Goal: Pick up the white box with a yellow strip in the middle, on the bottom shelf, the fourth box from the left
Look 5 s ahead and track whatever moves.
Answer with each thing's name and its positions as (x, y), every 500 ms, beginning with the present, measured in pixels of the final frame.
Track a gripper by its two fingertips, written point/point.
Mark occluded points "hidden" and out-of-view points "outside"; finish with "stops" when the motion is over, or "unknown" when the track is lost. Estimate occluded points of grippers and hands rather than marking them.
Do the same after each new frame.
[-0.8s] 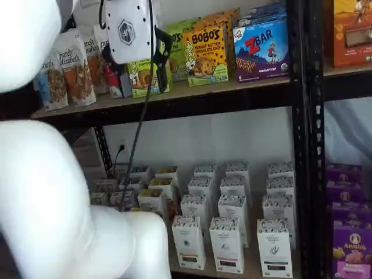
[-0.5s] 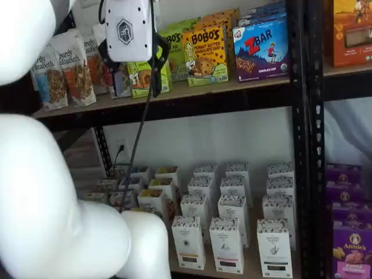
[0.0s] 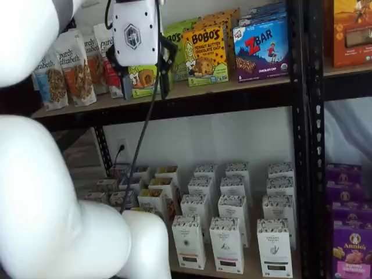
gripper: (129, 90)/(164, 90) (137, 100)/(171, 99) (141, 123)/(172, 120) (140, 142)/(169, 140) (142, 157)/(169, 155) (144, 165)/(170, 165) (148, 174)/(173, 174) (148, 187)/(171, 186) (147, 193)/(170, 194) (149, 197)/(171, 197) (154, 200)/(175, 200)

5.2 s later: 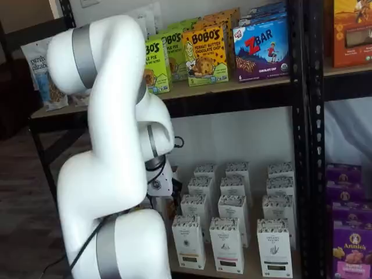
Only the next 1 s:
gripper: (156, 201)/(177, 201) (162, 203)/(182, 202) (167, 206)/(187, 206)

